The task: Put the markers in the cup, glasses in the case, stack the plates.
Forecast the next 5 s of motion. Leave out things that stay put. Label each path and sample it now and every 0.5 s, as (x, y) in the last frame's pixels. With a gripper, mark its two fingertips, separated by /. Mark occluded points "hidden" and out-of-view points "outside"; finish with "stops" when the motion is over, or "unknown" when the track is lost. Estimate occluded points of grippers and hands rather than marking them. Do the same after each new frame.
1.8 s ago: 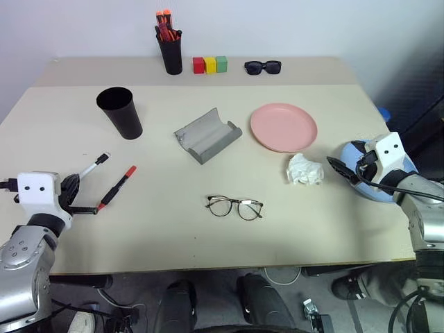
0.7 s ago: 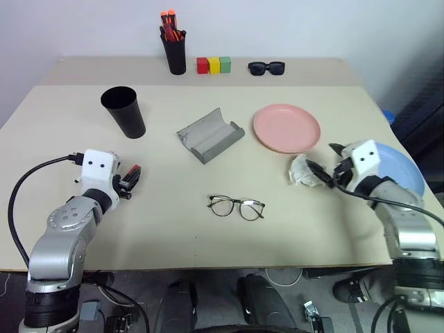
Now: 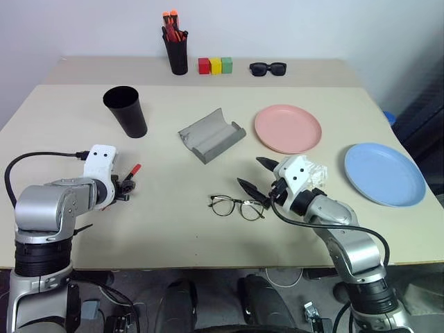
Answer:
red and black marker: (121, 187) (120, 142) (97, 59) (104, 59) (124, 100) (133, 110) (133, 110) (133, 110) (139, 109) stops
white marker with black cap: hidden hidden hidden (92, 167) (92, 167) (92, 167) (92, 167) (99, 169) (83, 66) (107, 66) hidden
left gripper: (128, 187)/(119, 182) (124, 141)/(119, 139) (102, 58)/(97, 58) (108, 58)/(102, 58) (116, 61)/(92, 66) (83, 98)/(52, 101) (115, 165)/(87, 159) (104, 165)/(98, 162) (84, 52)/(79, 51) (106, 48)/(100, 48) (120, 55)/(98, 58)
right gripper: (237, 178)/(256, 157) (227, 168)/(246, 147) (209, 138)/(232, 119) (203, 133)/(227, 116) (200, 135)/(224, 117) (204, 139)/(227, 120) (219, 164)/(237, 142) (216, 172)/(233, 149) (204, 140)/(226, 119) stops

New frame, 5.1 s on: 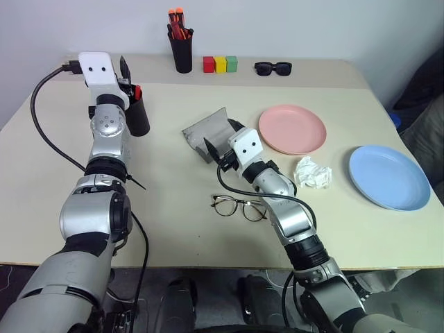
gray glasses case: (216, 135) (216, 135) (216, 136) (220, 144) (219, 161) (219, 164) stops
clear-lens eyeglasses: (240, 207) (240, 207) (240, 207) (240, 207) (240, 207) (240, 207) (243, 204) (243, 201) (223, 162) (218, 158) (221, 169)
left gripper: (122, 56)/(96, 60) (215, 118)/(191, 106) (222, 144)/(211, 138) (219, 164)/(214, 160) (210, 180)/(208, 171) (198, 167)/(193, 156) (193, 192)/(186, 180) (189, 197)/(181, 186) (175, 192)/(166, 183) (171, 185)/(161, 176) (170, 175)/(160, 166)
right gripper: (203, 137)/(228, 119) (255, 155)/(277, 135) (268, 174)/(290, 154) (271, 183)/(292, 163) (261, 191)/(280, 169) (240, 203)/(253, 175) (241, 201)/(245, 191) (242, 197)/(244, 193) (222, 156)/(224, 153) (217, 153)/(218, 143) (221, 164)/(223, 142)

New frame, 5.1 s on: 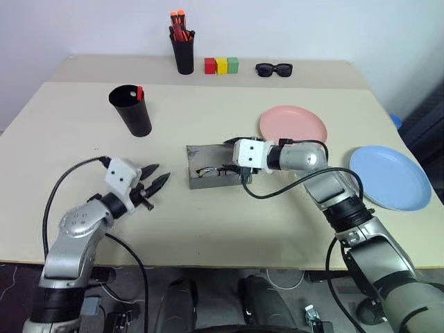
gray glasses case: (219, 166) (219, 166) (220, 166) (221, 176) stops
pink plate: (293, 130) (293, 130) (293, 130) (293, 130) (293, 130) (295, 125) (324, 115) (399, 164) (393, 176) stops
crumpled white tissue: (312, 173) (312, 173) (312, 173) (312, 173) (312, 173) (312, 173) (312, 173) (312, 173) (312, 173) (334, 167) (388, 152)
left gripper: (170, 173)/(160, 164) (198, 110)/(194, 108) (208, 139)/(205, 136) (213, 160)/(210, 156) (205, 165)/(202, 162) (199, 161)/(196, 158) (211, 157)/(208, 154) (229, 162)/(226, 159) (224, 164)/(221, 161) (217, 163)/(215, 160) (216, 163)/(214, 160)
right gripper: (222, 166)/(223, 142) (239, 189)/(246, 166) (264, 199)/(279, 182) (265, 187)/(281, 172) (272, 157)/(276, 144) (281, 150)/(284, 144) (307, 147)/(309, 140) (370, 185)/(377, 173) (331, 182)/(347, 159) (321, 176)/(330, 159) (375, 160)/(383, 152)

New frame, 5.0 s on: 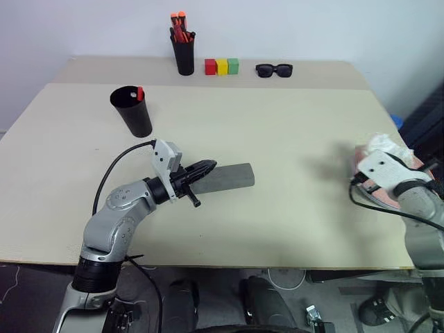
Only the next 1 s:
crumpled white tissue: (388, 152) (373, 165) (371, 169)
left gripper: (216, 163)/(214, 160) (207, 153)/(204, 151) (133, 156)/(130, 155)
right gripper: (375, 160)/(383, 152) (357, 164)/(379, 142) (287, 153)/(307, 136)

